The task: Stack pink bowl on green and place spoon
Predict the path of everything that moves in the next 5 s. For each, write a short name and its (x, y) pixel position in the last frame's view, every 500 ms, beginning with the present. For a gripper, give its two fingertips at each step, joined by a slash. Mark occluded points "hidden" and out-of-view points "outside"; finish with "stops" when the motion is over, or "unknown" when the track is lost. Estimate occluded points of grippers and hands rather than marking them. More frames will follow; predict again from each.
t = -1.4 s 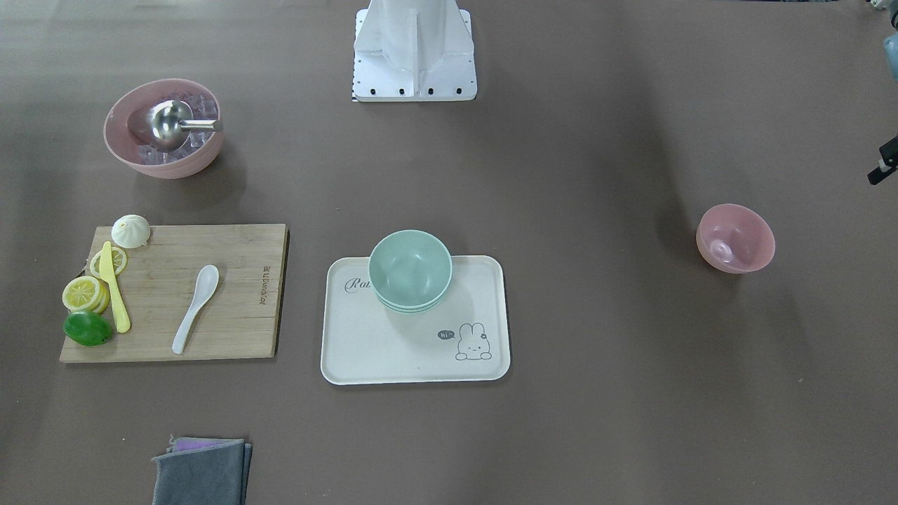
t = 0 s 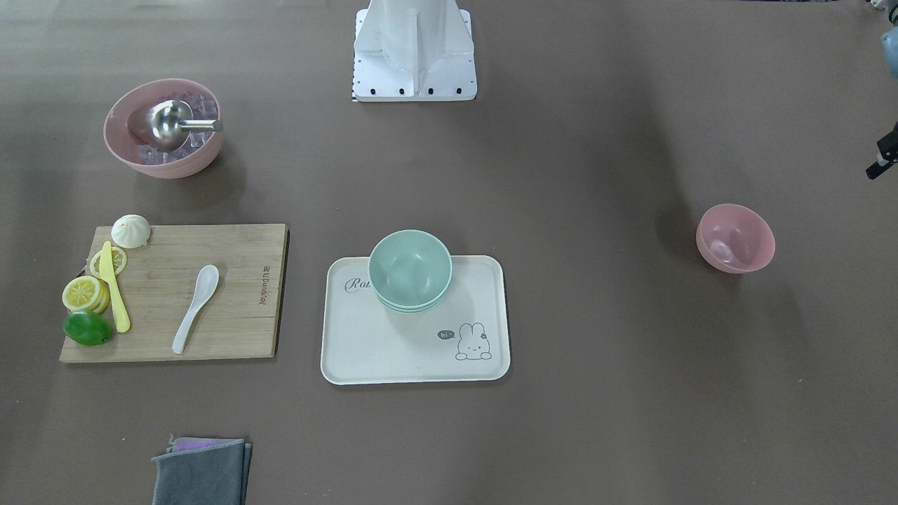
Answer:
small pink bowl: (735, 238) (735, 238) (735, 238) (735, 238) (731, 240) (718, 244) (572, 244) (454, 245) (400, 248) (404, 254) (408, 260)
robot's left gripper: outside/(872, 177) outside/(871, 177) outside/(856, 183) (814, 227)/(770, 214) (781, 252)/(746, 243) (753, 256)/(749, 255) (633, 271)/(630, 271) (470, 246)/(468, 245) (445, 255)/(443, 255) (450, 265)/(437, 263) (469, 265)/(421, 257)
robot's right gripper: outside outside outside outside outside outside (56, 231)/outside (150, 250)/(99, 251) (165, 257)/(115, 257) (181, 264)/(131, 262) (203, 304)/(157, 298)

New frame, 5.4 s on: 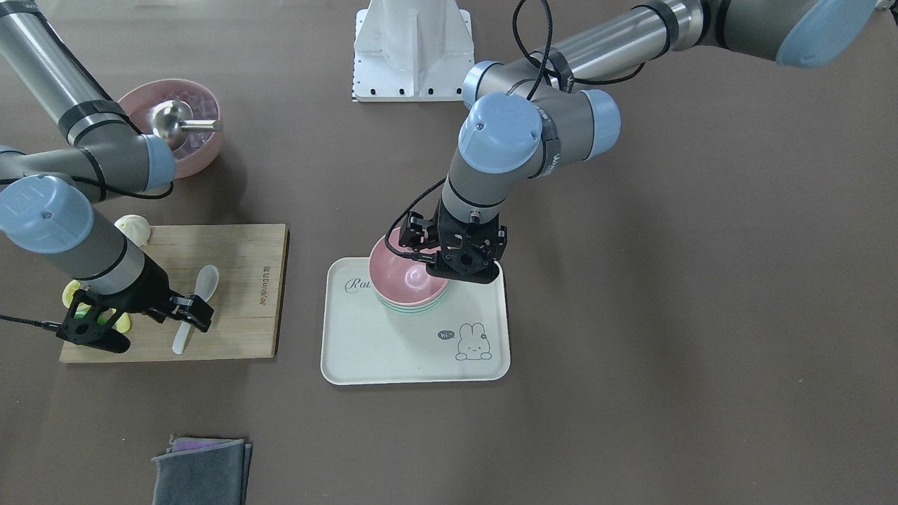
white spoon: (198, 304) (229, 301) (259, 298) (309, 294) (366, 289) (398, 286) stops
robot's left gripper: (471, 262)/(418, 253) (471, 262)/(418, 253) (495, 250)/(442, 240) (616, 236)/(564, 221) (662, 243)/(608, 226) (713, 255)/(657, 237) (861, 240)/(800, 221) outside/(872, 192) outside/(877, 183) outside/(872, 180) outside/(872, 180)
robot's right gripper: (206, 328)/(167, 319) (203, 327)/(187, 323) (230, 323)/(222, 321) (356, 310)/(349, 306) (402, 300)/(392, 295) (238, 281)/(203, 268) outside outside stops

